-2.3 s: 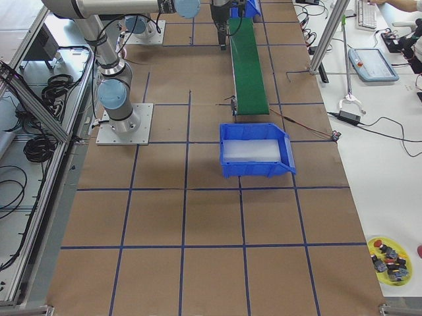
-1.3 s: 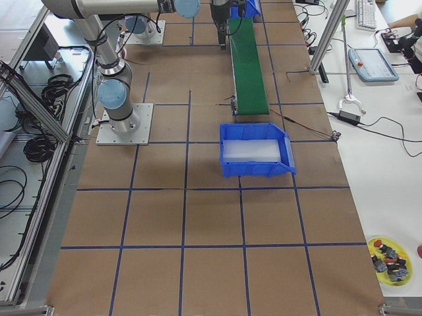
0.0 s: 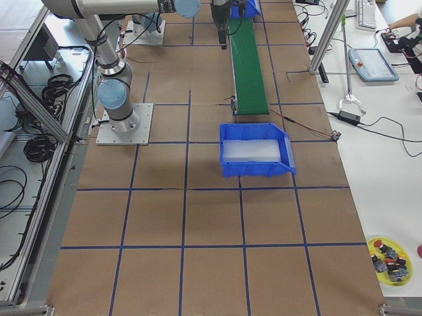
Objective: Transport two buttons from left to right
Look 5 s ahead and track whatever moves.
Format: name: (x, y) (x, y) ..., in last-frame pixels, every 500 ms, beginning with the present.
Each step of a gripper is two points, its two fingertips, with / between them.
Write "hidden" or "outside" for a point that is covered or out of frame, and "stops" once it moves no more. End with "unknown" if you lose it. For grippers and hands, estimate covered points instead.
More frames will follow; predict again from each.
robot's left gripper: outside outside outside outside/(222, 6) (221, 7)/(221, 14) (221, 9)/(221, 15) (222, 10)/(222, 13) (223, 5)/(223, 8) outside outside outside

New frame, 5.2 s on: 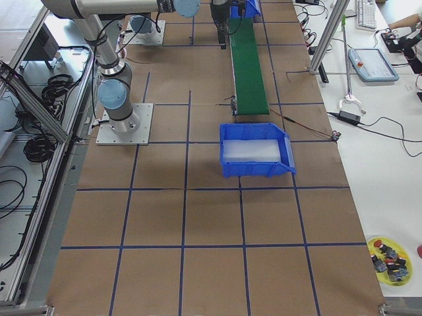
yellow-capped push button: hidden hidden hidden (243, 31) (244, 33) (244, 35) (244, 37) (244, 38) (244, 40) (245, 42) (245, 44)
robot's left gripper: outside/(242, 2) (245, 22)/(246, 25) (242, 30)/(243, 34) (240, 31)/(241, 36) (241, 19)/(243, 27) (239, 1)/(240, 9) outside outside outside outside (240, 1)/(241, 7)

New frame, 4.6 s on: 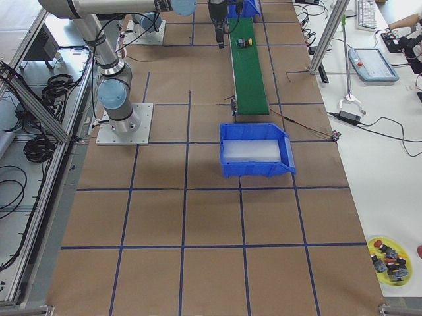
yellow-capped push button: (245, 43) (245, 44) (246, 47) (246, 49) (246, 51) (246, 54) (247, 56) (247, 58) (248, 61) (248, 64) (249, 67)
robot's left gripper: outside (240, 3)/(241, 9) (239, 7)/(240, 13) (239, 9)/(239, 13) (238, 5)/(238, 8) outside outside outside (235, 7)/(236, 9) (240, 20)/(241, 23) (243, 25)/(244, 28)

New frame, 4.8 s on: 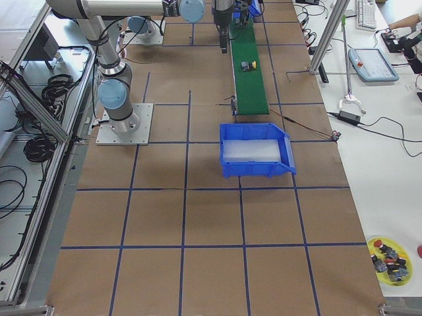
yellow-capped push button: (249, 66) (249, 68) (249, 71) (250, 74) (250, 77) (250, 80) (251, 83) (251, 86) (252, 88) (254, 88) (258, 87)
robot's left gripper: (243, 24)/(244, 27) (244, 22)/(246, 27) (242, 9)/(245, 17) outside/(231, 5) outside/(225, 1) stops
robot's right gripper: (226, 41)/(224, 53) (226, 41)/(225, 53) (228, 42)/(227, 55) (239, 48)/(238, 61) (250, 56)/(250, 69) (251, 65)/(250, 78) (250, 71)/(250, 84) (251, 76)/(250, 89) (249, 86)/(248, 94) (249, 88)/(249, 94) (258, 93)/(259, 100)

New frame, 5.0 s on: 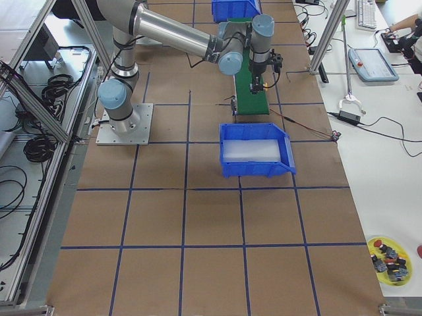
yellow-capped push button: (258, 87) (253, 114) (247, 142) (243, 147) (238, 152) stops
red-capped push button: hidden hidden (246, 50) (246, 53) (247, 56) (247, 58) (247, 60) (248, 63) (248, 66) (249, 69) (250, 71)
robot's right gripper: (259, 95)/(260, 102) (255, 126)/(256, 133) (242, 141)/(242, 149) (239, 147)/(239, 154) (235, 150)/(235, 157) (237, 145)/(236, 160) (254, 135)/(255, 151) (267, 96)/(269, 111) (257, 59)/(256, 73) (249, 46)/(248, 59) (242, 49)/(241, 63)

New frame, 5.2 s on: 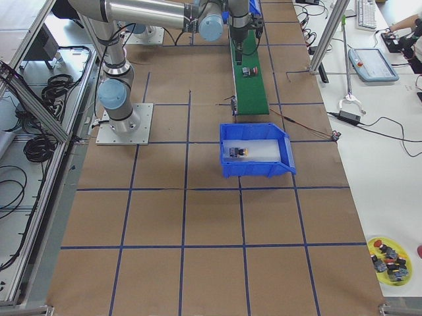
red-capped push button: (250, 72) (250, 75) (250, 78) (251, 80) (252, 83) (253, 86) (258, 88) (262, 90) (263, 107) (264, 127) (264, 148)
robot's right gripper: (240, 52)/(239, 65) (245, 54)/(244, 68) (251, 59)/(251, 72) (254, 63)/(254, 76) (250, 72)/(251, 85) (248, 81)/(248, 92) (251, 89)/(251, 94) (257, 87)/(257, 93) (261, 113)/(262, 120) (267, 138)/(268, 146) (262, 147)/(263, 154)

